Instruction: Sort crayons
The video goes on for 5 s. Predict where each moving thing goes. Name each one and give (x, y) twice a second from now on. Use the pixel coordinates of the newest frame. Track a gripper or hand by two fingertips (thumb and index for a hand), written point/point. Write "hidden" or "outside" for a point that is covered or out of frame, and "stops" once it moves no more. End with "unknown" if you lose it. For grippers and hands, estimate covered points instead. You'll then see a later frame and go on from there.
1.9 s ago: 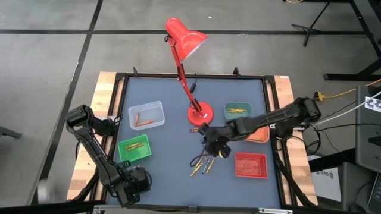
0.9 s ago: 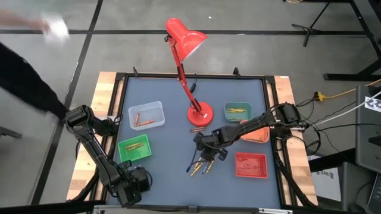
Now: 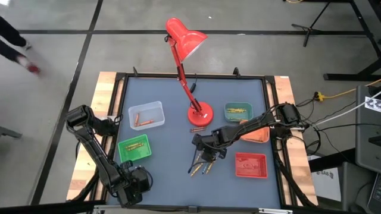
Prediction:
orange crayon: (198, 162) (198, 162) (197, 161) hidden hidden hidden hidden hidden (250, 136) stops
yellow crayon: (198, 164) (196, 163) (194, 160) stops
robot's left gripper: (137, 181)/(138, 185) (138, 181)/(139, 185) (146, 178)/(148, 182) (161, 167)/(164, 171) (168, 155)/(171, 159) (175, 147)/(177, 150) (188, 143)/(190, 146) (190, 138)/(192, 141) (191, 131)/(194, 134) (193, 134)/(196, 136) (194, 144)/(196, 147)
robot's right gripper: (204, 151)/(201, 149) (205, 151)/(202, 150) (204, 150)/(203, 150) (201, 149)/(200, 149) (202, 147)/(202, 146) (213, 144)/(212, 143) (237, 138)/(237, 138) (255, 134)/(255, 133) (258, 135)/(258, 134) stops

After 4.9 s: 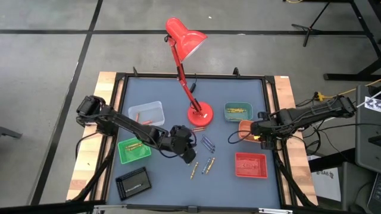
yellow crayon: (192, 158) hidden hidden hidden hidden hidden hidden hidden hidden (163, 149) hidden
robot's left gripper: (195, 141)/(197, 145) (195, 153)/(196, 157) (194, 155)/(196, 159) (193, 156)/(195, 159) (194, 156)/(194, 156) (194, 155)/(194, 156) (196, 159)/(196, 159) (202, 166)/(202, 167) (192, 159)/(192, 159) (162, 149)/(162, 149) (141, 148)/(142, 149)
robot's right gripper: (257, 137)/(257, 132) (257, 137)/(257, 132) (257, 137)/(257, 132) (257, 137)/(257, 132) (248, 136)/(247, 131) (235, 136)/(234, 131) (222, 144)/(221, 139) (217, 148)/(217, 142) (214, 149)/(213, 144) (210, 145)/(210, 139) (209, 144)/(210, 139)

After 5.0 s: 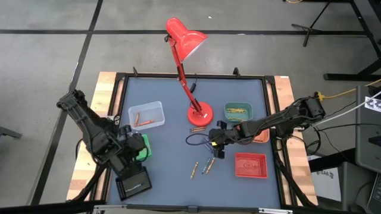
robot's left gripper: (141, 148)/(142, 149) (136, 148)/(136, 148) (138, 148)/(138, 149) (137, 146)/(139, 150) (137, 146)/(139, 150) (139, 146)/(141, 150) (155, 139)/(158, 142) (167, 131)/(170, 134) (174, 133)/(176, 137) (183, 136)/(184, 140) (193, 141)/(195, 145)
robot's right gripper: (209, 144)/(210, 139) (209, 141)/(210, 136) (209, 140)/(210, 135) (209, 139)/(210, 135) (208, 141)/(210, 137) (208, 141)/(210, 137) (209, 139)/(209, 138) (209, 140)/(209, 140) (208, 142)/(208, 141) (216, 152)/(217, 151) (235, 159)/(234, 158)

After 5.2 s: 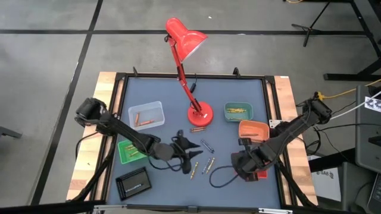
blue crayon: (206, 166) (206, 166) (206, 166) (206, 166) (206, 166) hidden hidden hidden hidden hidden (208, 147)
gray crayon: (208, 145) (208, 145) (208, 145) (208, 145) (208, 145) (208, 145) (208, 145) (208, 145) (209, 144) (210, 143) (213, 138)
human hand: outside outside outside outside (47, 9)/(54, 12) (83, 9)/(90, 10) (119, 8)/(126, 7) outside outside outside outside
robot's left gripper: (202, 146)/(203, 151) (218, 157)/(219, 161) (212, 159)/(213, 163) (209, 163)/(210, 167) (207, 162)/(208, 166) (206, 159)/(208, 163) (208, 158)/(210, 162) (207, 157)/(209, 161) (207, 157)/(208, 161) (208, 151)/(208, 151) (208, 151)/(208, 151)
robot's right gripper: (240, 161)/(240, 160) (252, 163)/(252, 163) (255, 161)/(255, 160) (254, 162)/(254, 160) (255, 164)/(253, 159) (251, 169)/(250, 163) (250, 170)/(249, 164) stops

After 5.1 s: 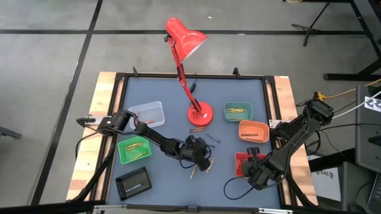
blue crayon: (208, 147) (208, 146) hidden hidden hidden hidden hidden hidden hidden (132, 177) (132, 177)
robot's left gripper: (208, 151)/(208, 151) (210, 152)/(210, 152) (193, 171)/(193, 171) (159, 189)/(159, 189) (135, 186)/(135, 187) (133, 183)/(133, 184) (134, 183)/(137, 188) (167, 177)/(170, 181) (195, 166)/(197, 171) stops

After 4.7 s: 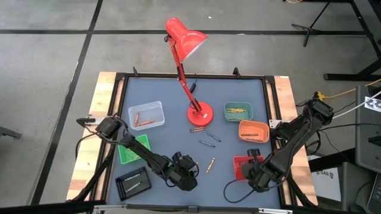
yellow crayon: (194, 171) (194, 169) (194, 166) (186, 165) (179, 163) hidden hidden hidden hidden hidden hidden
robot's left gripper: (194, 167)/(196, 171) (192, 166)/(194, 169) (192, 166)/(193, 167) (186, 170)/(186, 170) (162, 155)/(162, 155) (137, 145)/(137, 146) (136, 151)/(137, 152) (136, 149)/(136, 150) (138, 148)/(140, 152) (144, 149)/(145, 152) (146, 151)/(148, 154)
robot's right gripper: (250, 174)/(249, 169) (239, 168)/(238, 162) (226, 154)/(226, 148) (215, 140)/(216, 134) (209, 128)/(212, 123) (208, 129)/(210, 124) (208, 129)/(210, 124) (208, 128)/(210, 124) (208, 126)/(210, 122) (207, 133)/(209, 128) (208, 136)/(210, 131)

